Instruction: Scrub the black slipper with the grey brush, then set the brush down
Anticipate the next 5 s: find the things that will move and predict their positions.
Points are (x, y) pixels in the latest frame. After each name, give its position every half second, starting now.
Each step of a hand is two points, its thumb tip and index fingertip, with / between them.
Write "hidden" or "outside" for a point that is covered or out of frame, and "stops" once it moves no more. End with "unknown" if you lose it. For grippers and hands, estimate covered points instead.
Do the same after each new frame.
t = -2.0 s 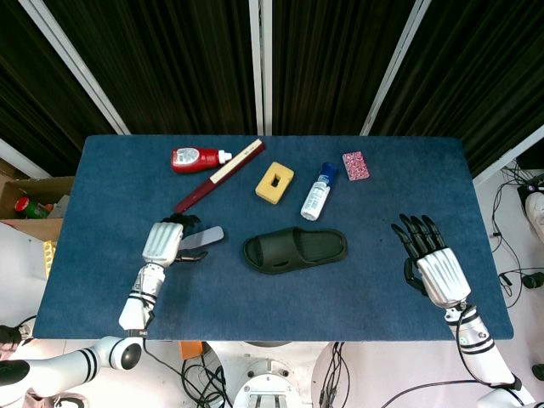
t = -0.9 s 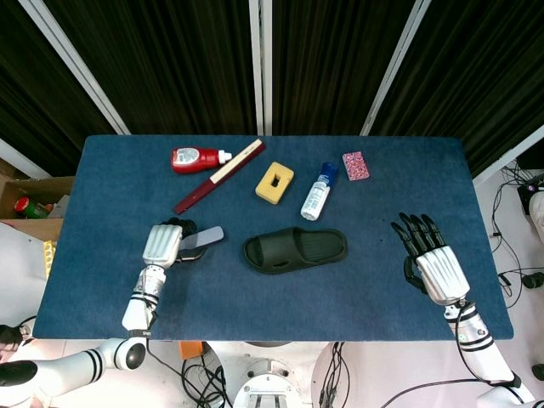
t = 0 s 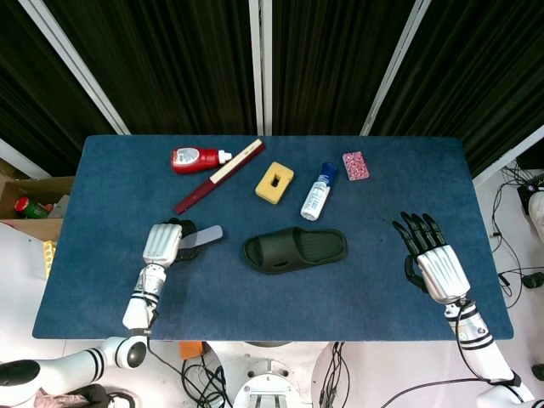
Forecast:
grey brush: (184, 242) (184, 240) (185, 237) (183, 237) (180, 240) (183, 236) (203, 224) (220, 219) (234, 222) (251, 229) (262, 240)
left robot hand: (201, 242)/(196, 234) (199, 240)/(199, 233) (200, 239)/(200, 231) (199, 237)/(199, 230) (194, 239)/(197, 233) (197, 234)/(198, 231) (215, 221)/(215, 219) (232, 217)/(232, 214) (245, 220)/(245, 218) (262, 228)/(262, 226) (274, 238)/(273, 235)
right robot hand: (409, 256)/(393, 222) (409, 256)/(393, 222) (409, 256)/(392, 222) (408, 255)/(391, 221) (408, 254)/(391, 220) (406, 253)/(389, 219) (394, 258)/(374, 231) (370, 270)/(348, 245) (362, 275)/(341, 251) stops

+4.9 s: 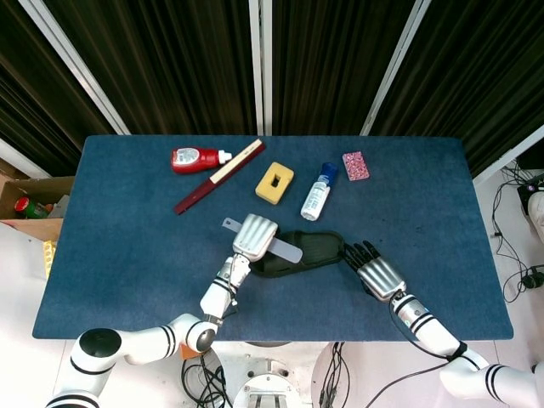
grey brush: (262, 240) (265, 239) (243, 218) (251, 219) (261, 230) (250, 220) (245, 217) (251, 232) (227, 207) (210, 208) (180, 223)
left robot hand: (274, 238)/(273, 235) (277, 237)/(276, 235) (255, 218)/(255, 215) (262, 219)/(262, 216) (273, 230)/(272, 227) (263, 222)/(263, 218) (258, 219)/(258, 216) (265, 233)/(264, 230) (243, 207)/(242, 204) (224, 207)/(224, 203) (193, 219)/(192, 216)
right robot hand: (362, 275)/(340, 252) (362, 275)/(340, 252) (362, 275)/(340, 252) (362, 275)/(340, 252) (362, 275)/(340, 252) (362, 275)/(340, 252) (362, 275)/(340, 252) (362, 275)/(341, 252) (362, 274)/(341, 252) (360, 274)/(339, 250) (366, 259)/(343, 229)

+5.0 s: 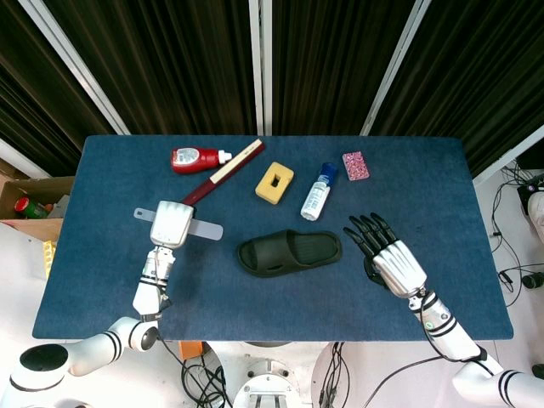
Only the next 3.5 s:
grey brush: (178, 224) (167, 237) (169, 246) stops
left robot hand: (191, 219)/(190, 217) (179, 232)/(179, 229) (182, 241)/(182, 238) (182, 247)/(182, 239) (187, 251)/(184, 236) (197, 252)/(189, 229) (205, 259)/(196, 214) (207, 262)/(196, 213)
right robot hand: (366, 258)/(343, 228) (383, 247)/(362, 215) (383, 247)/(362, 215) (383, 247)/(361, 215) (384, 247)/(362, 214) (384, 247)/(364, 214) (388, 247)/(368, 214) (393, 248)/(373, 214)

